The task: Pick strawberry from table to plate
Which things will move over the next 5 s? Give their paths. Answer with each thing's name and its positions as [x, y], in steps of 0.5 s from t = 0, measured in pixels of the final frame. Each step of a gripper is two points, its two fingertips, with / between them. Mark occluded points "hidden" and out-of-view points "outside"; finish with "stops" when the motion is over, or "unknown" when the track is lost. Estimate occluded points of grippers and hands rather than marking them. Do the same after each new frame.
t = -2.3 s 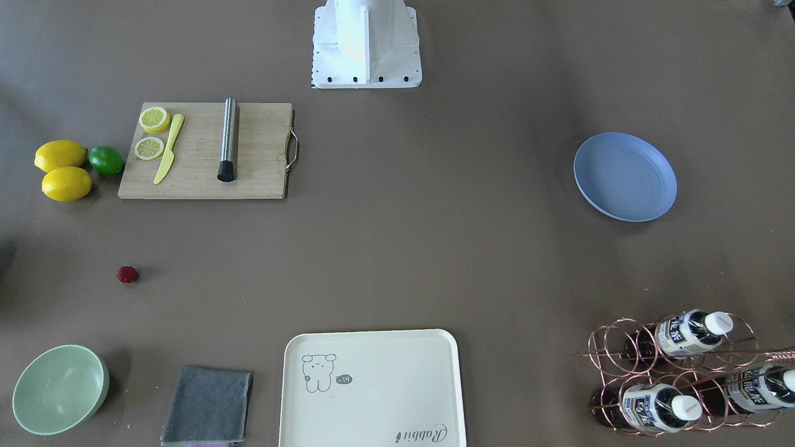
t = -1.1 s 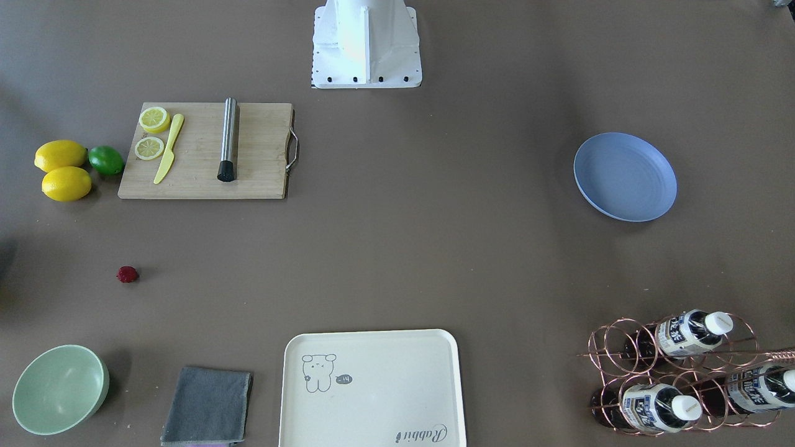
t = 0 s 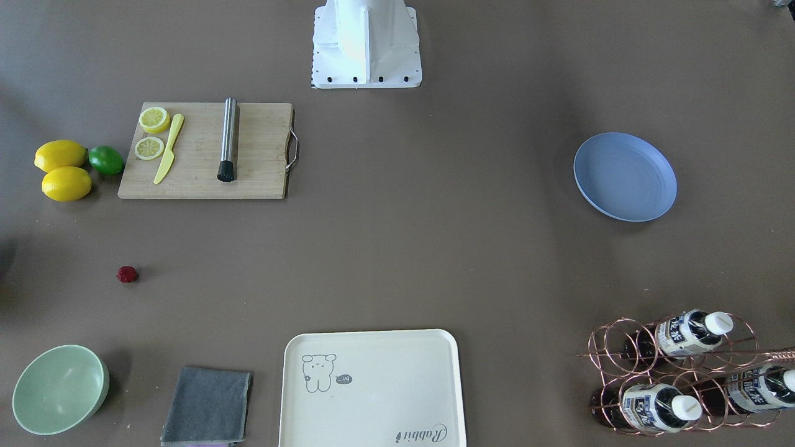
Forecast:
blue plate: [625, 176] [625, 176] [625, 176] [625, 176] [625, 176] [625, 176] [625, 176] [621, 176] [612, 176] [544, 200] [476, 223]
robot's left gripper: outside outside outside outside outside/[754, 178] [732, 194]/[694, 181] [697, 190]/[665, 178] [682, 190]/[662, 182] [662, 187]/[661, 186] [638, 207]/[637, 206] [551, 237]/[550, 236]

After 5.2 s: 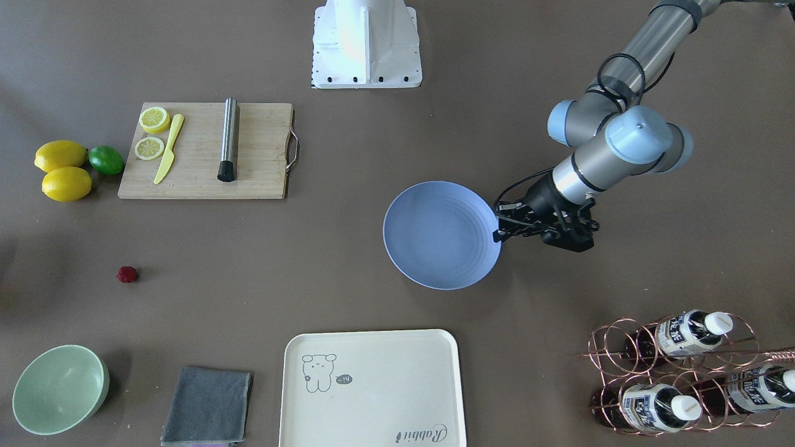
blue plate: [442, 235] [406, 230] [370, 225] [359, 227] stops
robot's left gripper: [496, 239]/[494, 238] [434, 233]/[433, 232] [417, 227]/[416, 226] [425, 226]/[415, 224] [506, 211]/[463, 198] [657, 210]/[607, 191] [763, 195]/[712, 178] outside/[750, 172] stops
robot's right gripper: outside outside outside outside [20, 207]/outside [58, 222]/outside [86, 246]/[32, 248] [127, 275]/[81, 275] [142, 278]/[99, 278] [141, 279]/[114, 279] [159, 283]/[143, 282]

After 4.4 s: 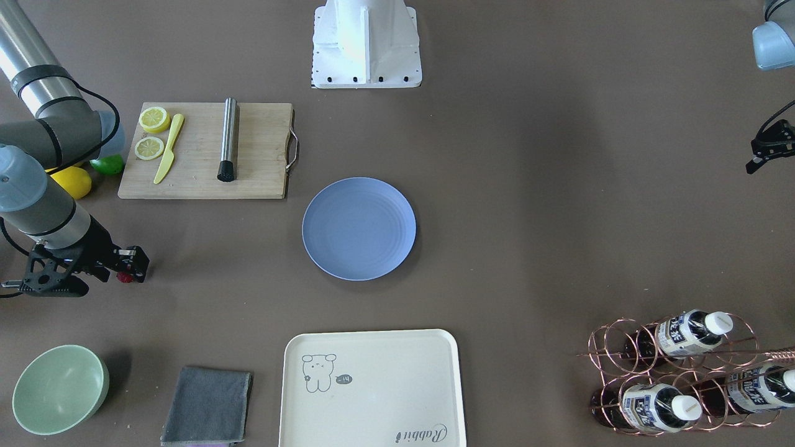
red strawberry: [127, 274] [131, 276] [191, 262] [259, 245] [327, 229] [352, 226] [362, 227] [358, 225] [353, 223] stops
robot's right gripper: [142, 279]/[108, 279] [150, 281]/[134, 280] [218, 282]/[203, 278] [306, 257]/[291, 252] [344, 236]/[330, 230] [369, 233]/[356, 227] [372, 235]/[352, 228] [374, 241]/[334, 228] [335, 262]/[289, 247] [205, 298]/[151, 287] [20, 275]/outside

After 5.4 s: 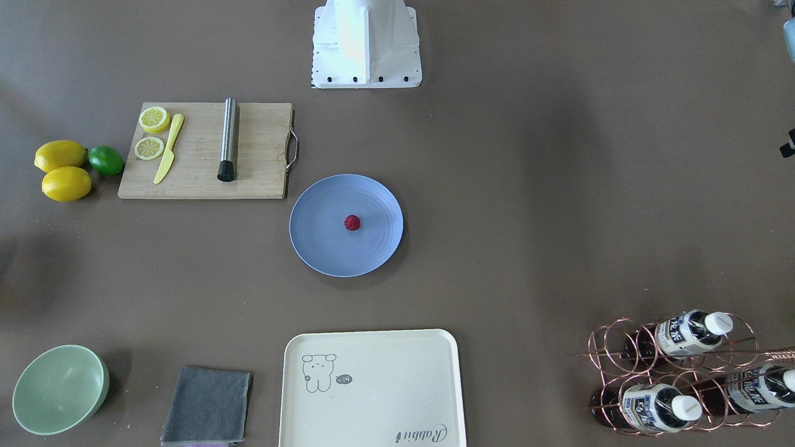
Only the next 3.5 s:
robot's left gripper: outside/[785, 154] outside outside stops

